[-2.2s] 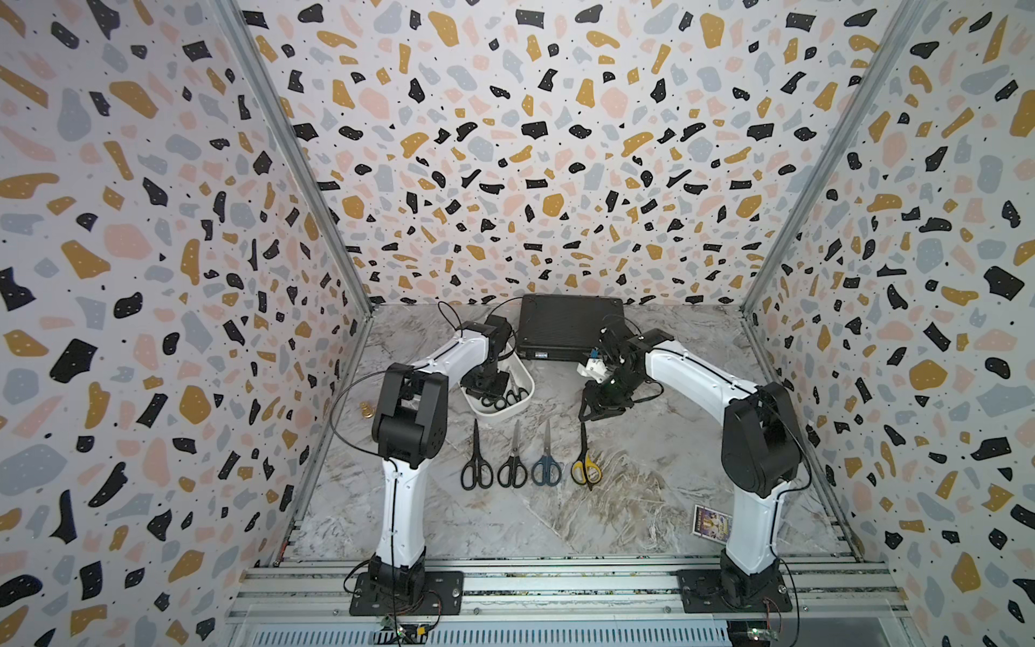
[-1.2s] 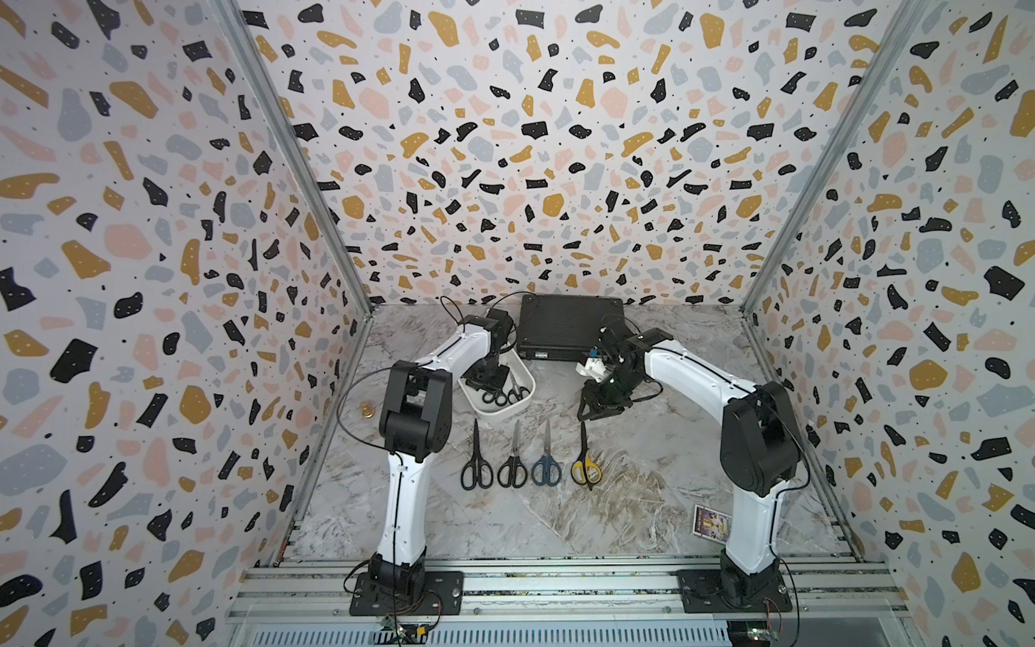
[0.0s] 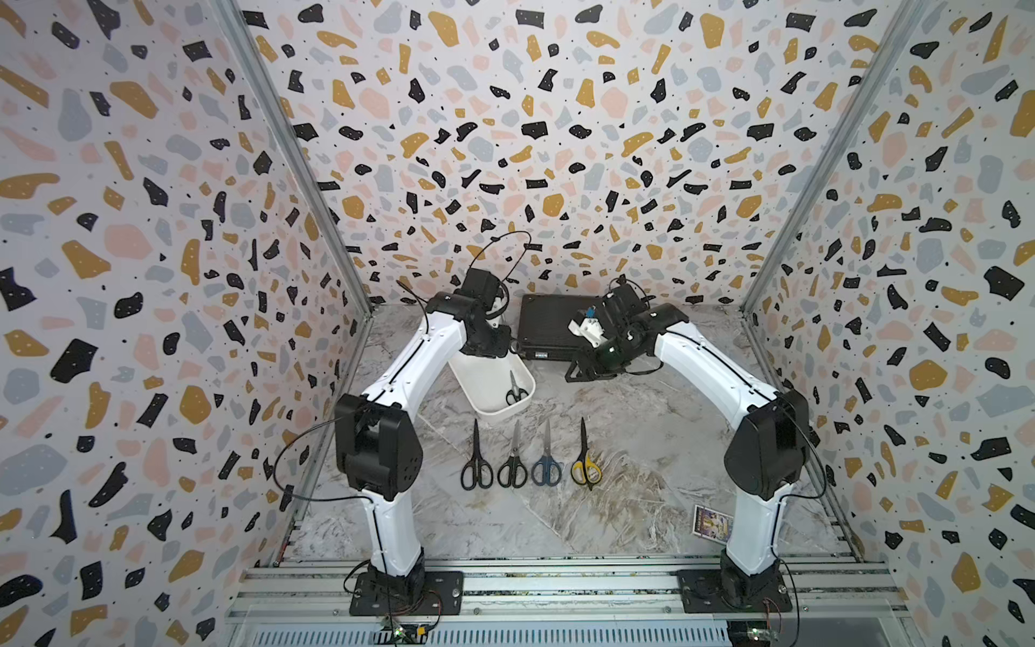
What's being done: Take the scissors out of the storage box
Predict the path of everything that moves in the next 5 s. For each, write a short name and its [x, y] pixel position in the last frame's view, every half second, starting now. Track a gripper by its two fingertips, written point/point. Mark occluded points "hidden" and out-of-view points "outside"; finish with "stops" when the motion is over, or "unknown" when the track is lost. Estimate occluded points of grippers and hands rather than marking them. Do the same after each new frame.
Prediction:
small black scissors: [501, 343] [547, 357] [557, 359] [584, 376] [615, 425] [617, 456] stops
robot's left gripper: [500, 348]/[501, 348] [535, 367]/[535, 367] [546, 367]/[546, 367] [517, 362]/[558, 368] [488, 366]/[530, 371] [488, 368]/[530, 373] [480, 371]/[521, 375] [483, 379]/[514, 384] [492, 389]/[514, 392] [497, 392]/[508, 394] [501, 384]/[501, 384]
robot's right gripper: [566, 379]/[577, 378] [555, 352]/[566, 352] [549, 364]/[556, 364] [572, 379]/[574, 379] [624, 467]/[627, 468] [612, 463]/[614, 464] [617, 467]/[627, 470] [630, 461]/[643, 462] [626, 441]/[639, 442] [623, 435]/[635, 435] [619, 429]/[630, 430]

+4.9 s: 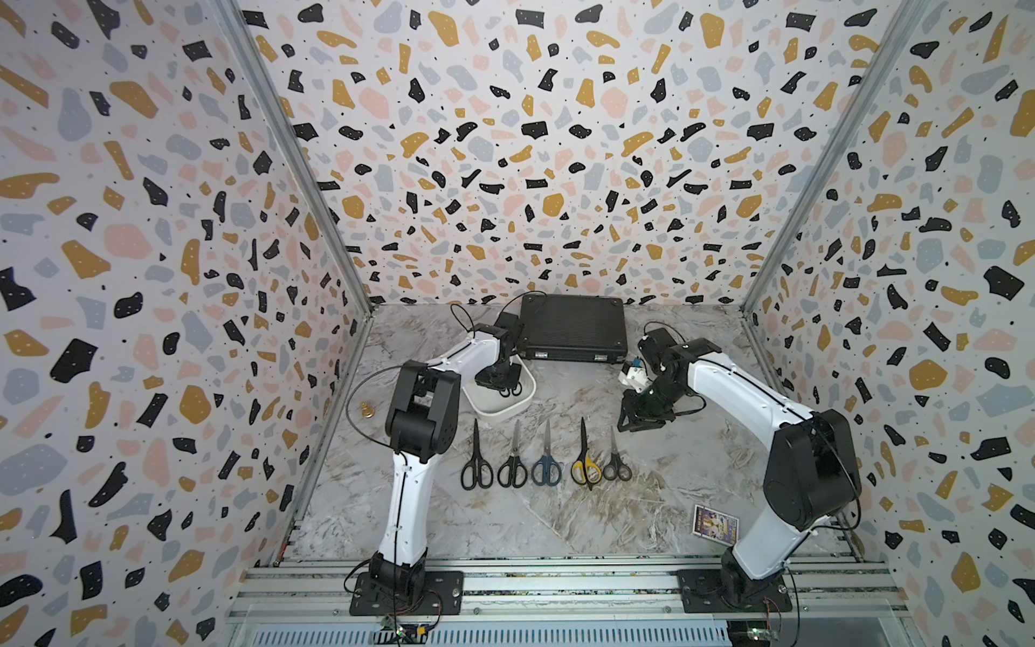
small black scissors: [509, 382] [511, 349] [532, 350] [542, 351] [547, 353] [627, 390] [651, 457] stops
robot's left gripper: [502, 385]/[502, 385] [500, 353]/[500, 353] [522, 357]/[522, 357] [532, 358]/[532, 358] [538, 360]/[538, 360] [502, 359]/[542, 364] [495, 364]/[534, 368] [492, 366]/[532, 369] [486, 364]/[526, 367] [460, 374]/[500, 374] [418, 377]/[460, 373]
robot's right gripper: [619, 429]/[630, 430] [604, 392]/[614, 392] [563, 351]/[573, 353] [547, 358]/[556, 358] [543, 363]/[544, 363] [621, 398]/[623, 399] [647, 463]/[649, 464] [641, 464]/[647, 466] [653, 463]/[665, 465] [640, 412]/[672, 417] [679, 361]/[720, 365]

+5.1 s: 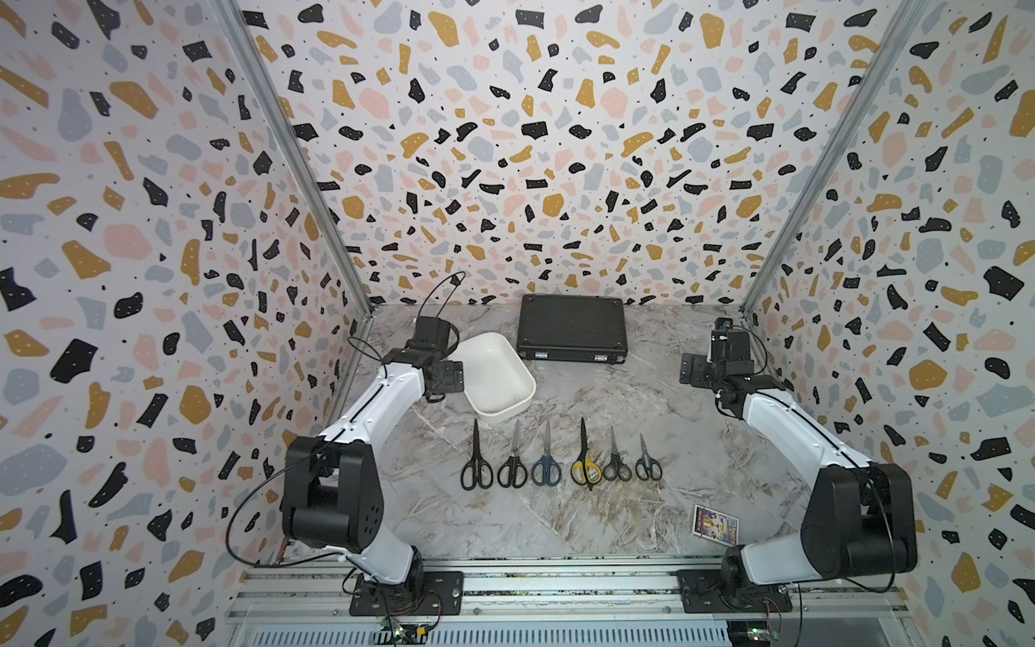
robot's left gripper: [410, 382]/[452, 377] [403, 412]/[444, 407] [413, 412]/[453, 410] [413, 405]/[453, 403] [410, 406]/[451, 403] [415, 405]/[455, 403] stops
robot's right gripper: [689, 363]/[731, 368] [700, 408]/[741, 413] [688, 405]/[728, 408] stops

